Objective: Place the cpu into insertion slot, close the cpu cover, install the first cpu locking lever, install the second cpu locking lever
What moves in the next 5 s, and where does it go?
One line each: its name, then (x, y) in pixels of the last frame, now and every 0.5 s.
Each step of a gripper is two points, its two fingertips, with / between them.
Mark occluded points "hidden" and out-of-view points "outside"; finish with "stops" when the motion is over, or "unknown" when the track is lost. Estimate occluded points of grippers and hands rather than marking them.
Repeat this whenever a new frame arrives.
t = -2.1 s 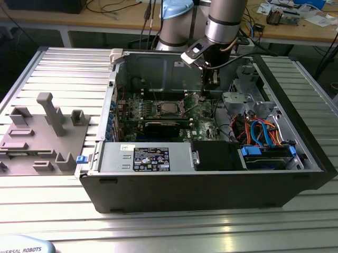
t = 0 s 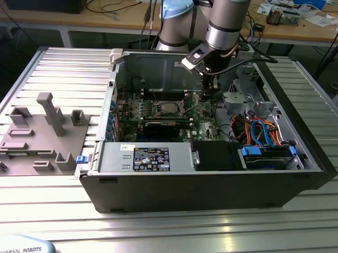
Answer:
gripper: (204, 99)/(204, 99) (204, 99)/(204, 99) (202, 99)/(202, 99) (200, 99)/(200, 99) (199, 99)/(199, 99) (198, 99)/(198, 99) (198, 99)/(198, 99) stops

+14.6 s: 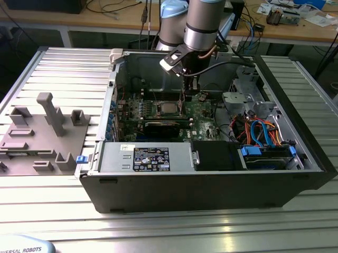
metal CPU socket cover: (181, 100) (176, 101) (171, 105) (170, 108) stops

